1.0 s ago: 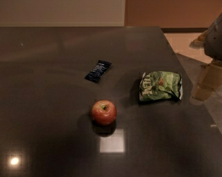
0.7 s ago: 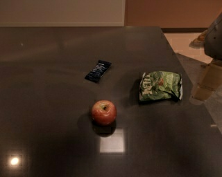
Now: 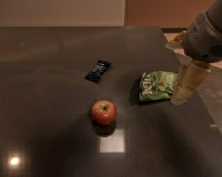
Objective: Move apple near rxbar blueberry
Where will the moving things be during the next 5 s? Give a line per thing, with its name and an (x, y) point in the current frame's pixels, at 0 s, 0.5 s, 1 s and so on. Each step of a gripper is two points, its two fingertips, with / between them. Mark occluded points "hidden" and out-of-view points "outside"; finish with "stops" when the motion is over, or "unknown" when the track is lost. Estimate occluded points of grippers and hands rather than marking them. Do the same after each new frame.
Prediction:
red apple: (104, 113) (104, 113) (104, 113) (104, 113) (104, 113) (104, 113) (104, 108) (103, 101) (102, 93) (104, 81) (106, 76)
robot gripper: (176, 103)/(167, 46) (157, 112)/(146, 58) (138, 120)/(125, 69) (123, 127)/(109, 79) (117, 129)/(104, 84) (112, 131)/(99, 90) (108, 125)/(97, 89) (105, 115)/(97, 85) (103, 105)/(97, 81) (103, 92)/(101, 71) (105, 86)/(105, 67)

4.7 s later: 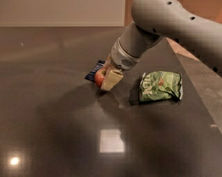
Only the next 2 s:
red apple: (105, 78) (107, 74) (109, 72) stops
robot gripper: (104, 90)/(103, 69) (105, 85)/(106, 66) (106, 82)/(107, 64) (107, 83)/(109, 60) (107, 88)/(113, 53)

